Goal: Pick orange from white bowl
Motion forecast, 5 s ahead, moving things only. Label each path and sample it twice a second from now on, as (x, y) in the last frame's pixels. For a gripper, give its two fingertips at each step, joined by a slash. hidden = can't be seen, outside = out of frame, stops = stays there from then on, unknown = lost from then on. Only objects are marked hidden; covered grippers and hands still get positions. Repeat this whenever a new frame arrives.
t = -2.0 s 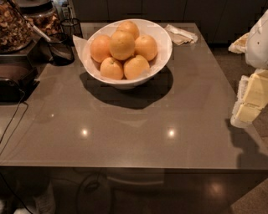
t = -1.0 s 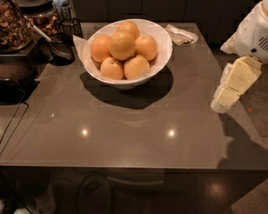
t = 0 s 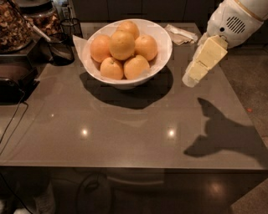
robot gripper: (187, 83)/(198, 45) (167, 71)/(186, 41) (146, 60)/(174, 37) (136, 55)/(165, 34) (120, 47)/(151, 28) (114, 47)/(150, 29) (105, 44)/(149, 28) (101, 46)/(147, 31) (99, 47)/(145, 32) (97, 48)/(143, 33) (96, 50)/(142, 35)

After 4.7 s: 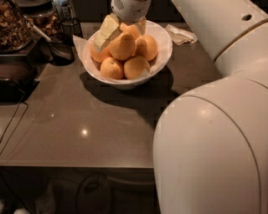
orange: (122, 45) (122, 45) (122, 45) (122, 45) (123, 46) (123, 46) (122, 46) (122, 41) (123, 37) (123, 36) (124, 33)
robot gripper: (97, 48)/(142, 34) (96, 50)/(142, 36) (96, 52)/(142, 38) (100, 52)/(142, 38) (111, 51)/(141, 39) (111, 52)/(136, 41) (110, 52)/(136, 42) (110, 47)/(136, 38) (112, 43)/(137, 35) (112, 41)/(138, 34) (111, 39)/(139, 32)

